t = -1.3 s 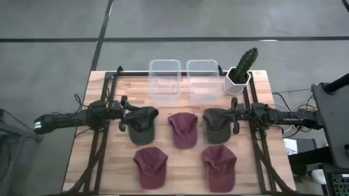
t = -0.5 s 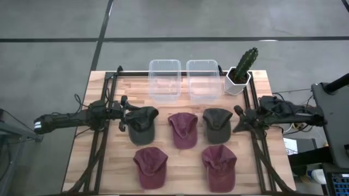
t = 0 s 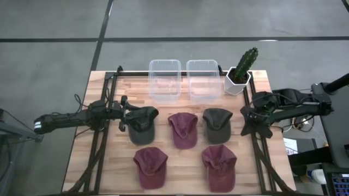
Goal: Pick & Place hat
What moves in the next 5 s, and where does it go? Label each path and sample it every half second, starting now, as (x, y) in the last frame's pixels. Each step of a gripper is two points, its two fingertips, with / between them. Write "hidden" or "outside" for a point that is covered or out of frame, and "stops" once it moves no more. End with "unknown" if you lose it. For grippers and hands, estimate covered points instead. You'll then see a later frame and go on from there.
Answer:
dark gray baseball cap: (141, 125) (141, 125) (141, 125) (141, 125) (141, 125) (141, 125) (141, 125) (141, 125) (139, 123) (139, 118) (149, 111)
robot's left gripper: (142, 110)/(142, 118) (142, 110)/(142, 117) (136, 108)/(134, 115) (132, 109)/(134, 114) (128, 122)/(133, 125) (127, 123)/(133, 125) (124, 125)/(131, 126) (128, 125)/(134, 126) (132, 132)/(135, 133) (134, 125)/(134, 125) (132, 105)/(132, 105)
robot's right gripper: (241, 136)/(241, 136) (235, 134)/(235, 134) (229, 124)/(229, 124) (230, 121)/(230, 121) stops

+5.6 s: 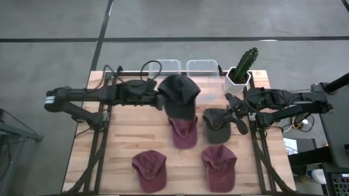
dark gray baseball cap: (179, 96) (182, 85) (181, 80) (179, 78) (177, 77) (176, 77) (178, 78) (180, 78) (183, 76) (187, 74) (196, 67)
robot's left gripper: (172, 97)/(172, 97) (175, 87)/(175, 87) (173, 82)/(173, 82) (172, 80)/(172, 80) (172, 80)/(172, 80) (171, 78)/(171, 78) (173, 81)/(173, 81) (173, 81)/(174, 81) (174, 82)/(174, 82) (173, 82)/(175, 83) (171, 88)/(174, 91)
robot's right gripper: (216, 120)/(216, 120) (212, 116)/(211, 110) (202, 97)/(204, 90) (196, 88)/(200, 80) (194, 90)/(198, 82) (191, 93)/(194, 85) (194, 84)/(196, 81) (199, 78)/(199, 78) (202, 75)/(202, 75) (207, 71)/(207, 71) (216, 64)/(216, 64)

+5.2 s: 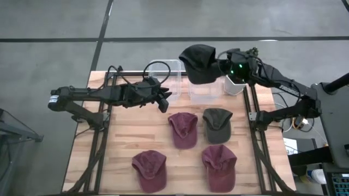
dark gray baseball cap: (200, 64) (202, 69) (201, 75) (202, 78) (202, 82) (202, 83) stops
robot's left gripper: (169, 90)/(171, 92) (159, 87)/(162, 90) (145, 90)/(147, 93) (143, 94)/(145, 96) (144, 94)/(146, 97) (145, 95)/(146, 98) (145, 97)/(147, 100) stops
robot's right gripper: (214, 61)/(214, 61) (215, 65)/(215, 65) (213, 73)/(213, 73) (213, 73)/(213, 73) (212, 76)/(214, 77) (210, 80)/(212, 79) (233, 113)/(234, 112) (238, 123)/(242, 120) (230, 127)/(238, 124) (227, 127)/(235, 125) (222, 129)/(229, 128)

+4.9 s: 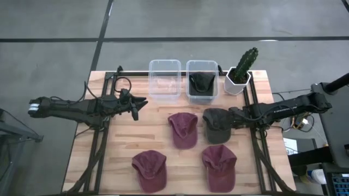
dark gray baseball cap: (218, 125) (217, 125) (212, 124) (210, 121) (212, 116) (210, 106) (206, 84) (204, 72) (201, 74) (202, 75) (203, 78)
robot's right gripper: (223, 128)/(230, 128) (223, 129)/(227, 129) (222, 125)/(222, 125) (219, 121)/(220, 121) (225, 115)/(225, 115) (217, 101)/(217, 101) (214, 78)/(214, 78) (212, 75)/(212, 75) (211, 75)/(211, 75) (212, 76)/(212, 76) (211, 77)/(214, 77)

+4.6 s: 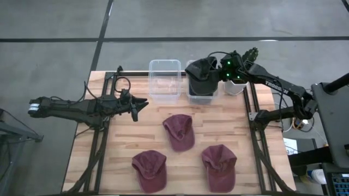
robot's right gripper: (212, 76)/(213, 76) (212, 78)/(215, 77) (217, 78)/(219, 78) (224, 111)/(225, 110) (234, 147)/(235, 146) (239, 166)/(241, 164) (236, 168)/(242, 164) (230, 165)/(238, 160) (227, 166)/(233, 163) (229, 166)/(230, 165) (222, 165)/(222, 165)

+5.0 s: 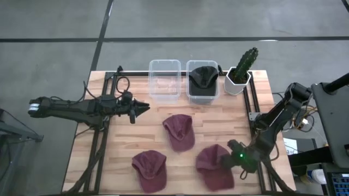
maroon baseball cap: (216, 167) (202, 130) (189, 102) (184, 93) (184, 90) (183, 86) (180, 85) (176, 87) (173, 88) (173, 90) (168, 80)
robot's left gripper: (149, 105)/(150, 107) (156, 109)/(156, 112) (161, 109)/(161, 112) (165, 103)/(165, 106) (166, 106)/(167, 109) (165, 101)/(166, 104) (166, 99)/(167, 102) (166, 97)/(168, 100) (166, 95)/(166, 95) (166, 95)/(166, 95) (162, 89)/(162, 89)
robot's right gripper: (222, 165)/(222, 165) (208, 135)/(208, 135) (198, 99)/(198, 99) (193, 94)/(193, 94) (194, 89)/(194, 89) (193, 86)/(193, 86) (188, 87)/(188, 87) (185, 90)/(185, 90) (182, 93)/(182, 93) (182, 103)/(183, 102) (184, 111)/(186, 106)

